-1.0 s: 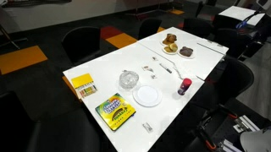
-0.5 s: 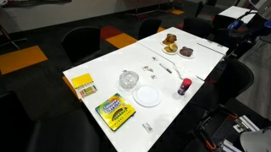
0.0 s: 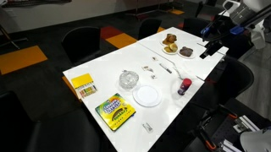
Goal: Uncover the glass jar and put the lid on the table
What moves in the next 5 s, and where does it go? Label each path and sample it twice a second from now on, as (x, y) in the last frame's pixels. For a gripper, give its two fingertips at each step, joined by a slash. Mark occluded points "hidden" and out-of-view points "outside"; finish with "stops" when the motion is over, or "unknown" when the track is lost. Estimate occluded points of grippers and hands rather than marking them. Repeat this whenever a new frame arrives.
glass lid: (129, 78) (129, 78) (129, 78) (129, 78) (129, 78) (129, 78) (129, 78) (129, 78) (129, 78) (131, 74) (133, 69)
robot gripper: (202, 58)/(205, 51) (195, 58)/(199, 50) (181, 61)/(185, 53) (163, 65)/(167, 57) (145, 70)/(149, 62) (136, 73)/(139, 65) (131, 75)/(133, 68) (129, 77)/(131, 70) (128, 78)/(130, 72) (130, 75)/(131, 70) (133, 67)/(134, 64)

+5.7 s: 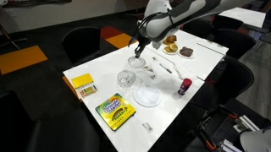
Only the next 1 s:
glass lid: (137, 62) (152, 65) (167, 69)
robot gripper: (137, 58)/(138, 56) (152, 62)/(152, 60) (168, 66)/(167, 65)

